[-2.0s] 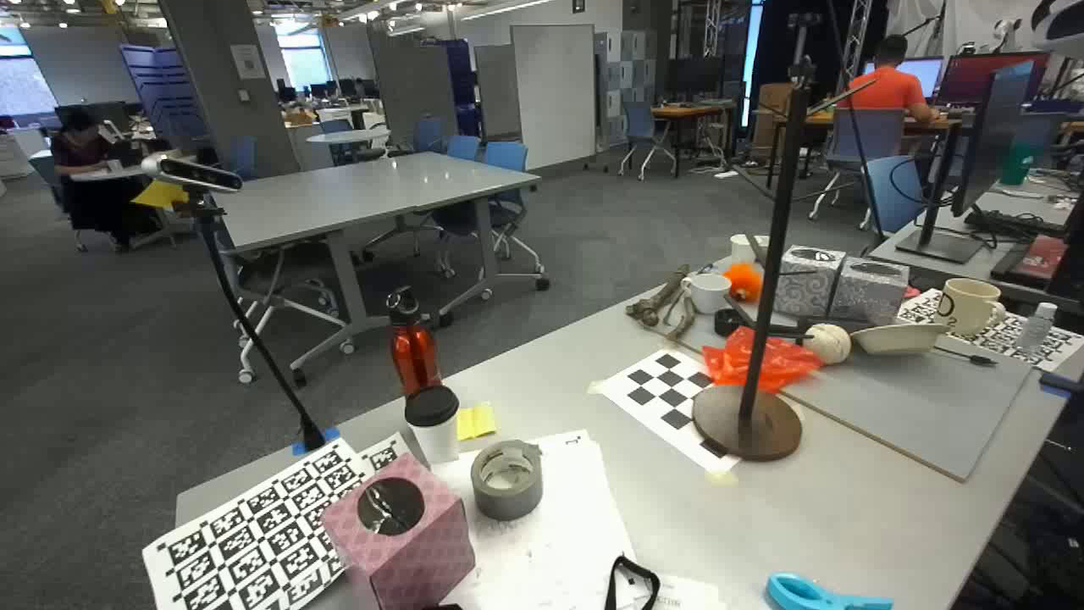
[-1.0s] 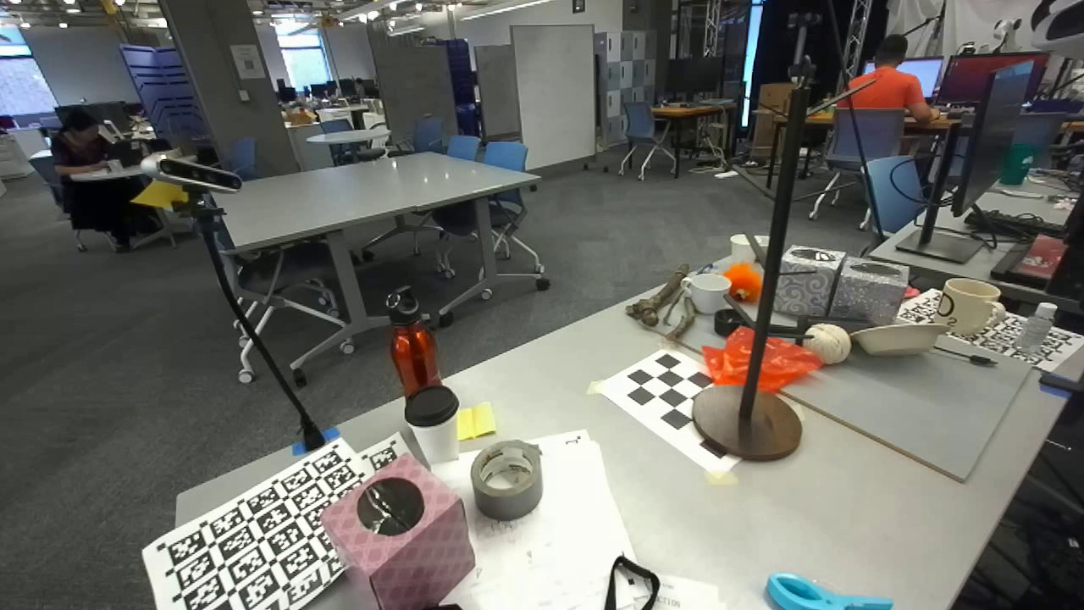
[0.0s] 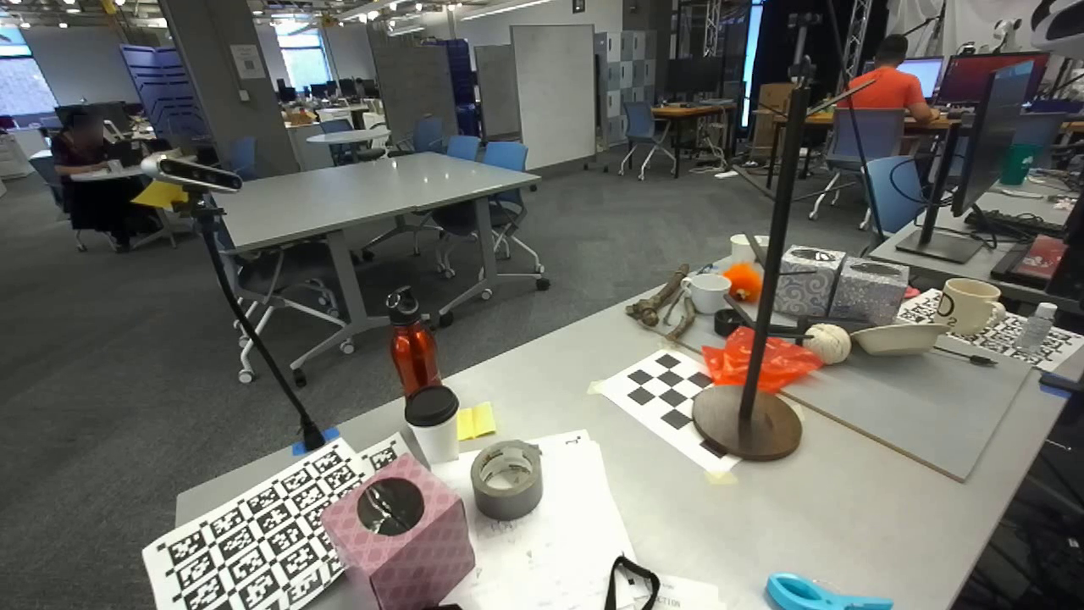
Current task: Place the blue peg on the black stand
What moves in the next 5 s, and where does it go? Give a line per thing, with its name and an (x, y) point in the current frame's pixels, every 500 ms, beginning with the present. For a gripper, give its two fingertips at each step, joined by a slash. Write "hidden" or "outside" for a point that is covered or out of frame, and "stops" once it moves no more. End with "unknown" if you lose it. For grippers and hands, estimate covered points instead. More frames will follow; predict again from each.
gripper: (1066, 295)/outside (1066, 295)/outside (1066, 295)/outside (1041, 316)/(1059, 338) (989, 379)/(996, 414) (960, 404)/(964, 446) (960, 413)/(964, 456) (944, 470)/(951, 523) (900, 501)/(912, 560) (866, 527)/(877, 590) (863, 542)/(879, 608)

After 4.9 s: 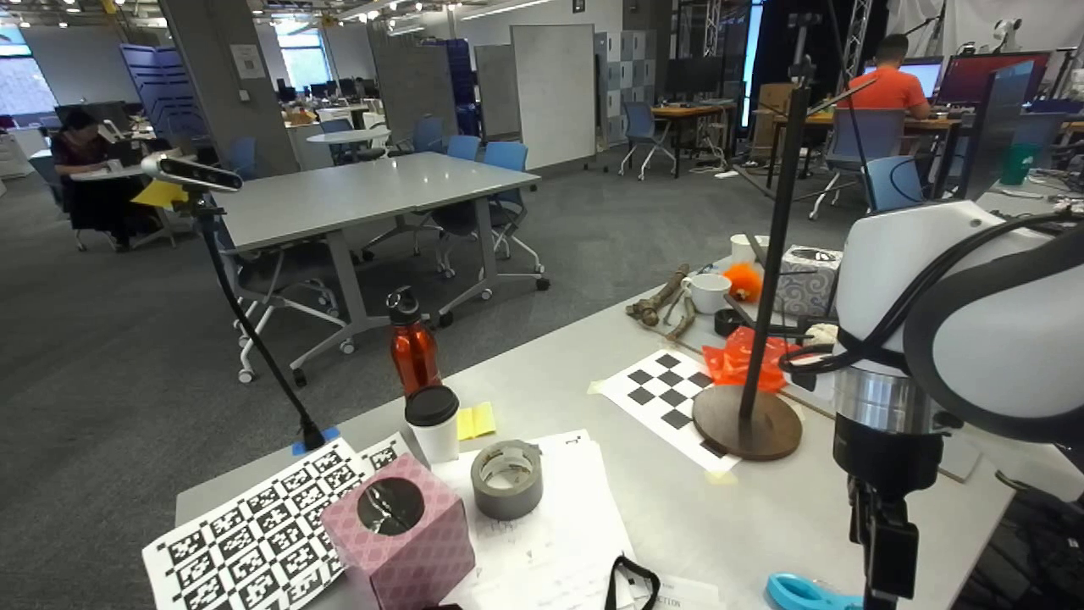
blue clothes peg: (827, 603) (827, 603) (827, 603) (827, 603) (827, 603) (827, 603) (825, 600) (831, 596) (847, 592) (868, 587) (888, 582)
gripper: (863, 542)/(879, 608) (854, 524)/(866, 592) (865, 567)/outside (858, 560)/outside (845, 564)/outside (829, 564)/outside (821, 579)/outside (824, 579)/outside (855, 570)/outside (881, 557)/outside (883, 558)/outside

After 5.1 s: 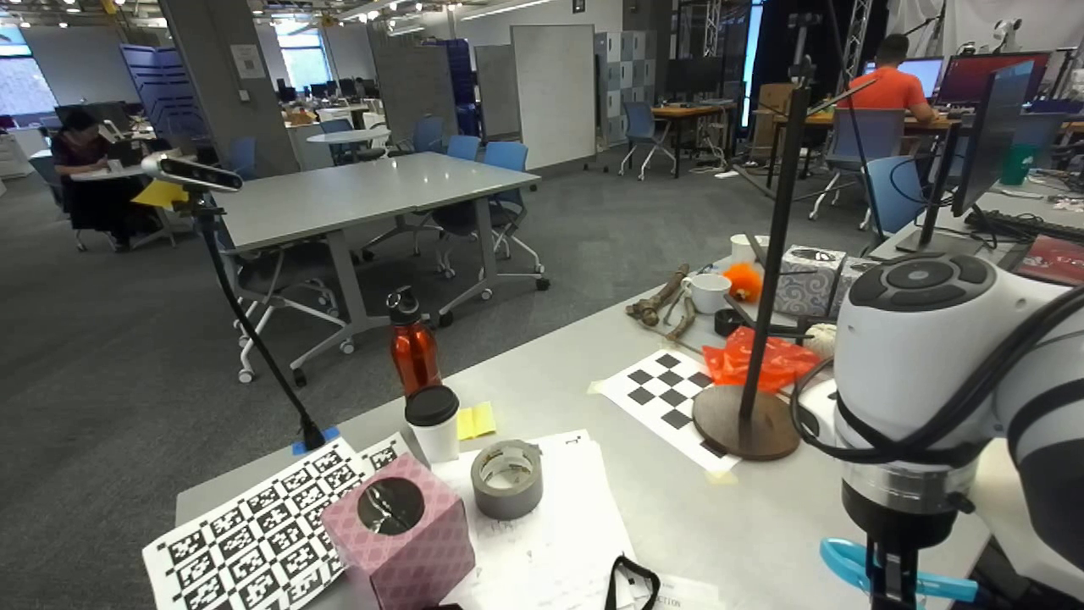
blue clothes peg: (891, 581) (905, 585) (978, 587) (993, 533) (992, 513) (979, 463) (969, 373) (965, 362) (960, 333) (966, 276) (968, 251)
gripper: (883, 559)/outside (894, 562)/outside (969, 567)/outside (982, 500)/(1000, 567) (983, 494)/(1001, 560) (957, 429)/(968, 490) (949, 345)/(952, 398) (950, 341)/(953, 394) (947, 312)/(946, 362) (958, 245)/(950, 289) (959, 243)/(950, 287)

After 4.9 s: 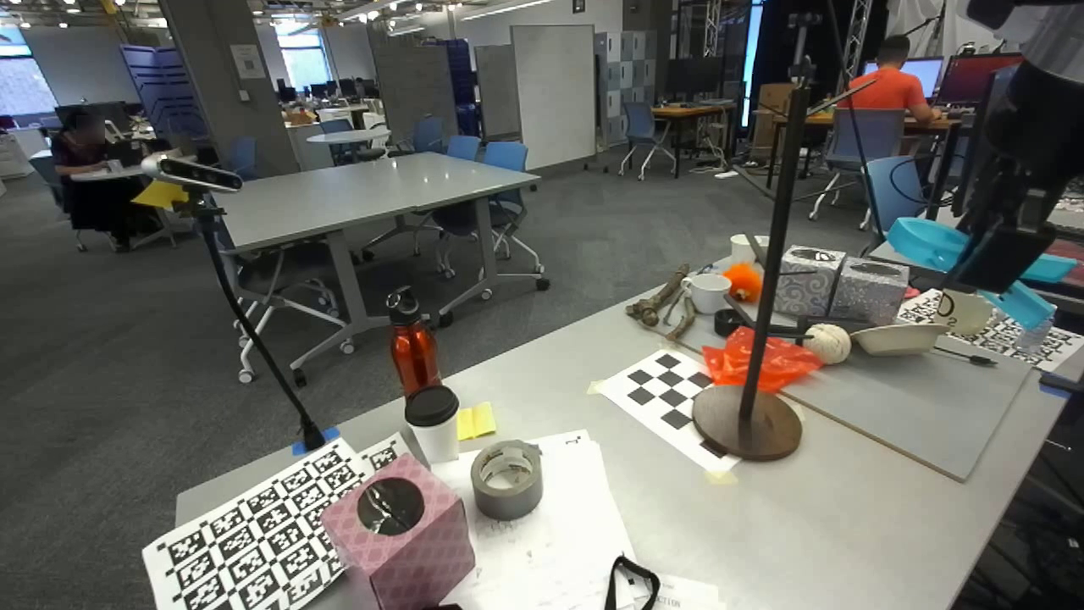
blue clothes peg: (969, 261) (967, 224) (958, 214) (947, 205) (945, 201) (943, 194) (942, 188) (938, 192) (924, 208) (894, 256) (891, 259)
gripper: (959, 243)/(950, 286) (960, 213)/(945, 251) (941, 190)/(922, 224) (940, 191)/(921, 224) (941, 191)/(923, 225) (940, 174)/(921, 208) (936, 177)/(917, 209) (936, 178)/(916, 210) (923, 192)/(903, 226) (892, 240)/(872, 277) (888, 243)/(869, 280)

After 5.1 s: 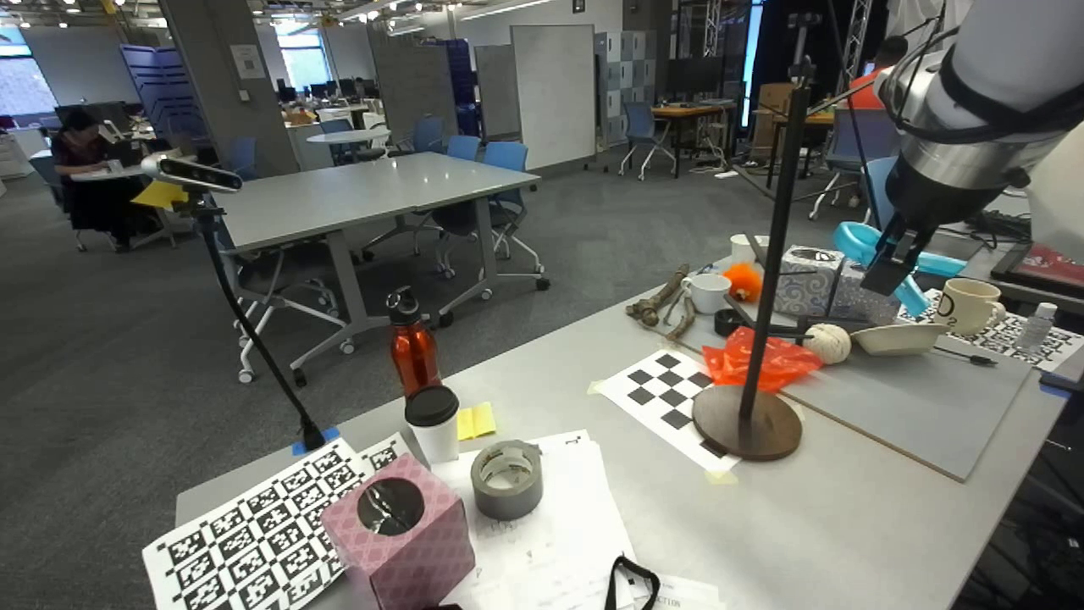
blue clothes peg: (891, 259) (887, 275) (880, 283) (870, 282) (858, 284) (856, 283) (857, 281) (858, 280) (853, 284) (836, 280) (831, 280)
gripper: (888, 242)/(870, 280) (883, 254)/(870, 292) (875, 268)/(867, 308) (862, 259)/(856, 299) (851, 265)/(846, 304) (847, 266)/(843, 305) (850, 264)/(845, 303) (851, 261)/(847, 300) (848, 267)/(844, 306) (832, 264)/(827, 302) (826, 263)/(821, 300)

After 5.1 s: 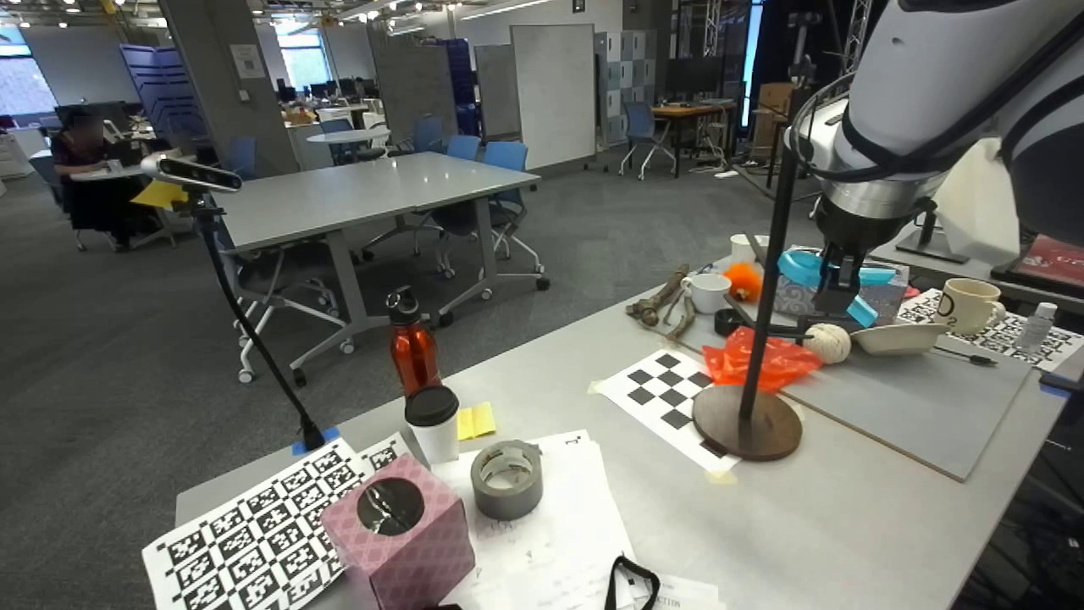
blue clothes peg: (830, 280) (809, 289) (789, 298) (772, 305) stops
gripper: (826, 263)/(821, 300) (828, 261)/(823, 304) (832, 252)/(824, 311) (839, 257)/(831, 315) (862, 263)/(849, 324) (873, 245)/(848, 308) (877, 207)/(836, 269) (882, 184)/(836, 247) stops

